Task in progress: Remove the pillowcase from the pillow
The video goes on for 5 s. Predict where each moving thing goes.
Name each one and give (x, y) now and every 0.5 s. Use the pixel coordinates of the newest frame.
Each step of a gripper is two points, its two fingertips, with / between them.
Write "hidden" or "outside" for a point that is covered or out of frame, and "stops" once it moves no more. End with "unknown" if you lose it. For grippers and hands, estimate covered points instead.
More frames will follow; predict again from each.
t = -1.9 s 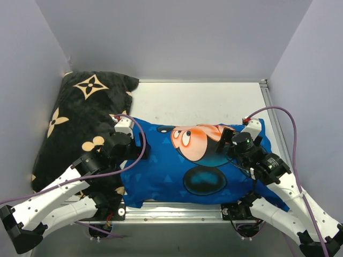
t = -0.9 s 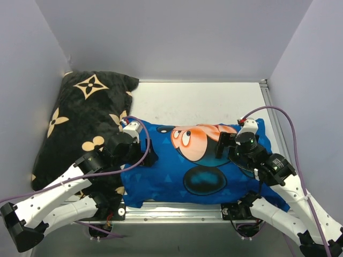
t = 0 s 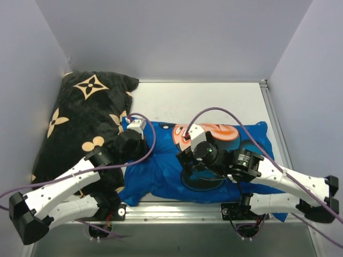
blue and yellow pillowcase: (200, 164) (200, 162) (206, 154) (213, 153) (211, 133) (202, 109) (198, 103) (198, 104) (195, 114) (195, 121) (198, 116)
robot's left gripper: (152, 153)/(152, 153) (152, 147)/(152, 147) (151, 145)/(151, 145) (147, 135)/(162, 135) (155, 132)/(169, 131) (152, 130)/(166, 128) (143, 127)/(162, 126) (149, 116)/(153, 115) (135, 105)/(136, 105) (134, 101)/(136, 101) (143, 93)/(160, 94)
robot's right gripper: (182, 164)/(199, 151) (181, 175)/(194, 159) (190, 149)/(190, 148) (186, 131)/(187, 131) (190, 109)/(190, 109) (183, 87)/(183, 87) (179, 81)/(179, 81) (174, 81)/(178, 83) (171, 89)/(183, 92) (197, 57)/(214, 63) (225, 117)/(242, 125)

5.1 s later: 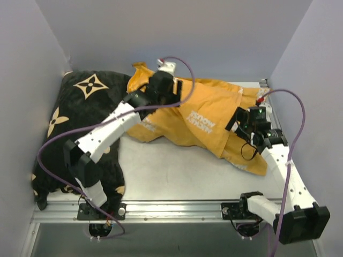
blue and yellow pillowcase: (198, 115) (195, 115) (194, 115) (192, 114) (182, 111) (178, 110) (178, 110) (178, 110) (176, 107) stops
robot's left gripper: (160, 96)/(178, 99) (200, 112)/(217, 120) (221, 117)/(238, 128) (218, 118)/(224, 122) (177, 107)/(177, 107) (177, 113)/(177, 113) (177, 113)/(177, 113) (177, 113)/(177, 113) (175, 115)/(187, 119) (200, 108)/(219, 117) (200, 113)/(217, 121)
robot's right gripper: (228, 126)/(244, 135) (241, 135)/(243, 136) (245, 139)/(245, 139) (243, 138)/(243, 138) (222, 134)/(222, 134) (213, 130)/(225, 136) (223, 139)/(228, 142) (220, 140)/(226, 149) (213, 134)/(213, 135) (212, 129)/(212, 129) (214, 130)/(214, 131)

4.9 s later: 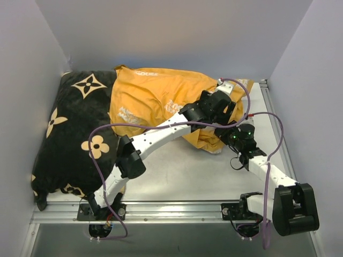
blue and yellow pillowcase: (177, 106) (176, 107) (176, 108) (177, 108) (174, 106) (168, 127) (167, 132) (166, 132) (163, 131) (161, 130) (158, 128)
white pillow: (180, 107) (179, 107) (179, 108) (179, 107) (177, 104) (167, 126) (166, 132) (166, 132) (167, 133) (167, 133) (166, 130)
robot's left gripper: (206, 108)/(224, 116) (200, 118)/(213, 124) (206, 117)/(206, 117) (203, 112)/(203, 112) (190, 101)/(190, 101) (166, 134)/(166, 134) (168, 146)/(168, 146) (169, 146)/(169, 146) (166, 143)/(166, 143) (158, 137)/(158, 137) (153, 129)/(153, 129)
robot's right gripper: (213, 130)/(214, 130) (214, 133)/(215, 134) (216, 132)/(220, 135) (218, 136)/(222, 139) (226, 139)/(227, 139) (224, 128)/(227, 131) (220, 128)/(230, 134) (200, 138)/(213, 139) (232, 136)/(233, 136) (219, 136)/(220, 136) (214, 131)/(215, 132)

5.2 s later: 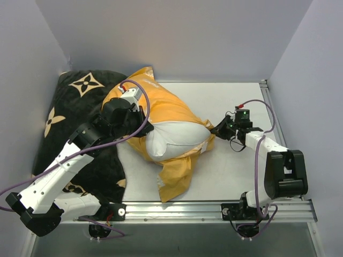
blue and yellow pillowcase: (158, 128) (161, 127) (162, 126) (159, 122) (155, 113) (160, 110) (161, 111) (161, 112) (155, 113) stops
white pillow: (166, 129) (168, 122) (171, 114) (172, 108) (172, 98) (178, 94) (182, 97) (187, 101) (188, 109) (189, 115) (190, 122)
robot's left gripper: (151, 126)/(151, 126) (151, 113)/(151, 113) (150, 97)/(150, 97) (150, 92)/(150, 92) (147, 78)/(147, 78) (153, 76)/(153, 76) (162, 80)/(162, 80) (175, 84)/(175, 84) (193, 100)/(193, 100) (200, 110)/(200, 110) (194, 119)/(199, 119)
robot's right gripper: (211, 131)/(212, 132) (213, 132)/(214, 132) (217, 125)/(217, 125) (217, 125)/(218, 126) (203, 127)/(214, 132) (196, 130)/(206, 134) (173, 126)/(187, 122) (168, 129)/(170, 129) (156, 145)/(158, 144) (159, 159)/(170, 152) (180, 159)/(195, 155)

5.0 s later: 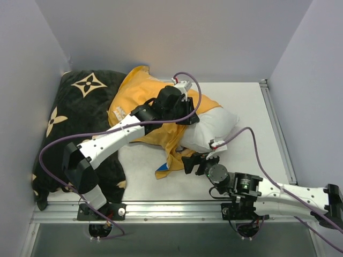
blue and yellow pillowcase: (156, 115) (156, 115) (156, 115) (156, 115) (159, 118) (163, 123) (162, 126) (158, 126) stops
white pillow: (190, 122) (190, 128) (190, 128) (190, 131) (195, 127) (202, 121) (203, 128) (203, 137) (204, 138) (202, 141) (197, 147)
robot's left gripper: (194, 119)/(199, 120) (191, 125)/(202, 127) (183, 109)/(198, 113) (186, 120)/(192, 123) (179, 103)/(179, 103) (155, 96)/(155, 96) (156, 111)/(156, 111) (159, 123)/(159, 123) (161, 122)/(161, 122) (163, 72)/(181, 73) (177, 106)/(191, 111)
robot's right gripper: (182, 158)/(196, 155) (203, 147)/(221, 150) (209, 135)/(225, 143) (202, 140)/(209, 144) (215, 133)/(216, 133) (234, 123)/(235, 124) (232, 130)/(240, 136) (212, 111)/(231, 117) (207, 123)/(207, 123) (199, 124)/(200, 124) (192, 133)/(193, 132)

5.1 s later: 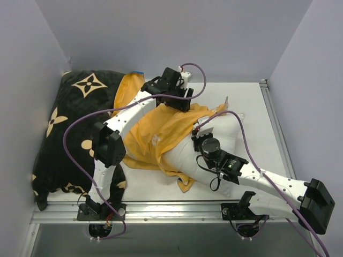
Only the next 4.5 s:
blue and yellow pillowcase: (160, 128) (159, 115) (157, 112) (154, 119) (153, 122) (152, 125) (148, 122) (148, 122) (146, 124) (144, 128)
white pillow: (197, 148) (200, 125) (200, 109) (195, 108) (192, 104) (193, 103) (192, 102) (192, 102) (190, 104) (188, 106)
robot's left gripper: (178, 106)/(190, 111) (182, 94)/(182, 94) (157, 84)/(157, 84) (138, 99)/(138, 99) (143, 95)/(153, 95) (161, 97)/(179, 99) (178, 126)/(197, 126) (191, 118)/(200, 116) (184, 125)/(184, 125) (173, 133)/(173, 133)
robot's right gripper: (193, 133)/(193, 132) (202, 119)/(203, 119) (214, 114)/(215, 114) (224, 119)/(224, 119) (209, 121)/(225, 125) (212, 122)/(225, 130) (205, 132)/(209, 135) (211, 137)/(212, 138) (203, 124)/(217, 131) (194, 118)/(194, 118)

